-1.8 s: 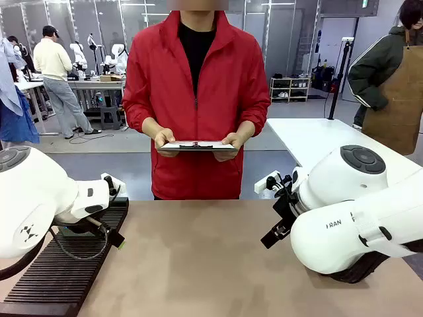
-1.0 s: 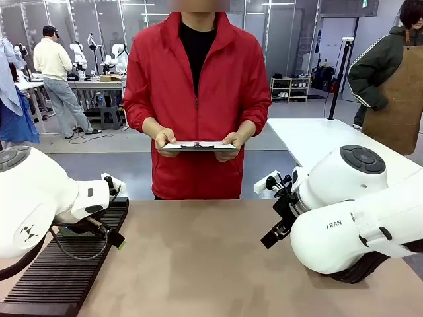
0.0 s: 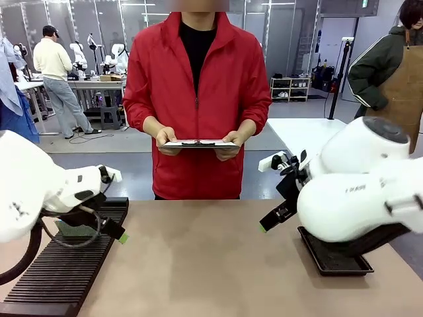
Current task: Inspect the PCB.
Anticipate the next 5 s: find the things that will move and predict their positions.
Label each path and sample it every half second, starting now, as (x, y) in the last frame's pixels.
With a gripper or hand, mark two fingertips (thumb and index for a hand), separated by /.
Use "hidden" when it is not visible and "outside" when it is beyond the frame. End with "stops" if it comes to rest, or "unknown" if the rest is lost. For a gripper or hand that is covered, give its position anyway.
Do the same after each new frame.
robot's left gripper: (126, 240)/(104, 228) (88, 223)/(78, 223) (5, 217)/(15, 231) outside outside outside outside (12, 228)/outside (27, 229)/(11, 216) (25, 229)/(12, 214) (31, 223)/(33, 199)
robot's right gripper: (286, 215)/(263, 228) (301, 213)/(286, 211) (354, 217)/(358, 197) (418, 246)/outside outside outside stops

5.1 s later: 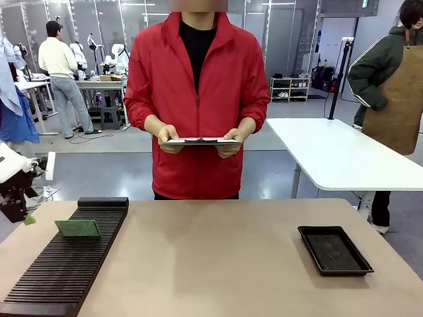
green circuit board: (78, 228) (78, 228) (78, 228) (78, 228) (78, 228) (78, 228) (78, 227) (76, 214) (73, 205) (87, 195) (98, 195)
hand on the right: (225, 137)/(221, 148) (224, 138)/(221, 149) (225, 139)/(221, 150) (225, 140)/(222, 150) (226, 140)/(223, 151) (227, 141)/(223, 151) (232, 140)/(223, 152) (233, 140)/(223, 152) (234, 140)/(224, 151) (234, 139)/(225, 149) (225, 139)/(223, 152)
robot's left gripper: (31, 223)/(34, 197) (39, 224)/(48, 200) (48, 229)/(56, 206) (54, 235)/(63, 212) (60, 233)/(63, 225) (63, 230)/(63, 229) (64, 230)/(65, 229) (62, 223)/(62, 223) (60, 215)/(60, 214) (80, 209)/(80, 209) (94, 208)/(94, 208)

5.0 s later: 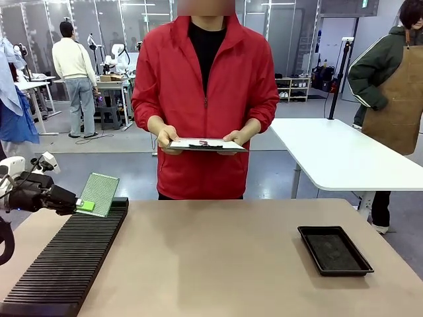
green circuit board: (98, 195) (97, 190) (110, 178) (127, 170) (132, 169) stops
clipboard with white paper: (206, 145) (207, 144) (210, 143) (211, 146) (207, 148) (200, 150) (200, 151) (199, 151) (196, 150) (196, 149) (192, 149)
hand on the left: (177, 140)/(177, 151) (180, 140)/(179, 150) (184, 139)/(180, 149) (184, 140)/(176, 152) (181, 142)/(170, 151) (176, 143)/(164, 152) (149, 152)/(155, 158) (130, 160)/(149, 164) (132, 161)/(147, 168) (137, 162)/(141, 172) (137, 162)/(142, 172)
hand on the right: (225, 139)/(223, 152) (225, 136)/(226, 150) (228, 137)/(229, 149) (228, 139)/(230, 152) (223, 141)/(227, 154) (218, 142)/(222, 155) (216, 142)/(221, 155) (214, 141)/(219, 155) (211, 140)/(216, 154) stops
robot's left gripper: (94, 208)/(94, 208) (93, 205)/(93, 205) (108, 184)/(108, 185) (128, 175)/(128, 176) stops

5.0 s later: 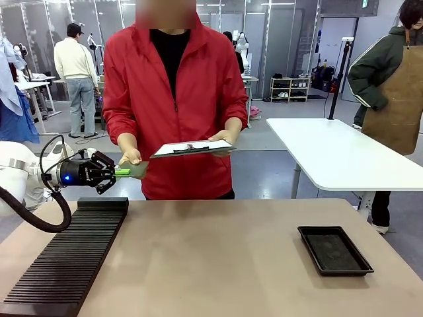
green circuit board: (132, 168) (137, 165) (143, 159) (165, 129) (193, 107) (202, 110) (209, 109) (206, 104) (207, 98) (208, 91) (215, 99)
clipboard with white paper: (192, 149) (195, 150) (198, 151) (201, 154) (199, 152) (200, 150) (200, 151) (200, 151) (201, 150) (202, 150) (208, 149)
hand on the left: (137, 162)/(142, 172) (142, 159)/(146, 169) (148, 152)/(151, 162) (164, 123)/(162, 131) (179, 105)/(179, 111) (187, 108)/(191, 114) (194, 107)/(200, 110) (198, 108)/(196, 98) (198, 101)/(196, 92) (197, 94)/(197, 87) (200, 102)/(204, 94)
hand on the right: (209, 139)/(213, 153) (214, 139)/(219, 153) (217, 141)/(222, 154) (219, 143)/(225, 155) (218, 142)/(224, 155) (219, 141)/(225, 155) (220, 142)/(225, 154) (220, 142)/(226, 154) (221, 142)/(227, 154) (222, 141)/(228, 153) (226, 141)/(232, 153)
robot's left gripper: (131, 173)/(131, 175) (127, 163)/(129, 186) (126, 162)/(128, 186) (124, 159)/(127, 186) (124, 160)/(127, 187) (124, 160)/(127, 187) (122, 161)/(125, 189) (67, 187)/(76, 218) outside outside outside

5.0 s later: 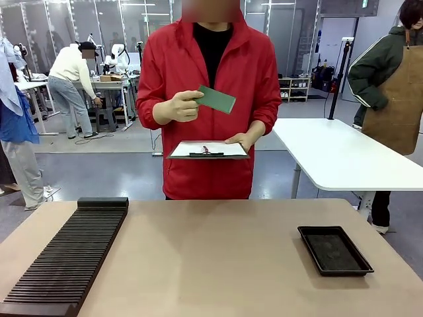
green circuit board: (215, 99) (238, 113) (241, 116) (229, 124) (249, 161) (248, 165) (254, 162) stops
clipboard with white paper: (208, 149) (213, 149) (224, 153) (232, 155) (227, 161) (223, 160) (225, 158) stops
hand on the left: (200, 102)/(204, 94) (227, 102)/(231, 95) (236, 105)/(231, 110) (220, 123)/(225, 131) (242, 155)/(235, 165) (240, 158)/(235, 169) (247, 156)/(242, 167) (250, 155)/(246, 166) (251, 155)/(246, 167) (249, 157)/(245, 169) (248, 158)/(244, 170)
hand on the right: (226, 141)/(232, 153) (232, 141)/(238, 153) (239, 143)/(246, 154) (243, 147)/(251, 157) (237, 151)/(246, 160) (235, 152)/(244, 161) (240, 150)/(246, 163) (243, 150)/(249, 164) (243, 149)/(250, 164) (242, 150)/(249, 164) (240, 150)/(248, 163)
robot's right gripper: outside outside outside outside outside (422, 246)/outside (362, 190)/(366, 146) (311, 179)/(312, 135) (277, 186)/(277, 143) (261, 186)/(260, 149) (256, 178)/(256, 154)

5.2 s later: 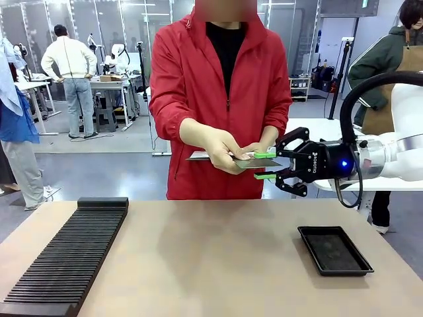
green circuit board: (258, 163) (258, 163) (256, 161) (256, 161) (256, 161) (256, 161) (258, 162) (281, 169) (308, 195) (335, 220) (340, 229)
clipboard with white paper: (227, 157) (228, 156) (229, 155) (229, 156) (229, 156) (227, 157) (225, 160) (219, 163) (220, 162) (221, 161) (217, 155)
hand on the left: (249, 158)/(245, 170) (249, 157)/(245, 169) (249, 155)/(245, 168) (249, 156)/(245, 168) (249, 156)/(245, 168) (249, 156)/(246, 169) (248, 141)/(254, 173) (237, 144)/(251, 177) (222, 139)/(232, 163) (208, 135)/(214, 149) (210, 144)/(207, 150)
hand on the right: (241, 150)/(248, 163) (241, 150)/(248, 163) (242, 149)/(249, 162) (242, 149)/(248, 162) (241, 149)/(248, 162) (241, 149)/(247, 162) (236, 151)/(243, 162) (229, 153)/(238, 164) (231, 152)/(240, 163) (233, 151)/(242, 161) (232, 147)/(238, 159)
robot's right gripper: (255, 173)/(255, 158) (254, 165)/(254, 165) (253, 165)/(253, 164) (254, 165)/(254, 164) (254, 166)/(254, 165) (254, 166)/(254, 165) (255, 166)/(255, 165) (278, 173)/(278, 172) (314, 185)/(314, 184) (338, 234)/(338, 233) (342, 246)/(341, 246)

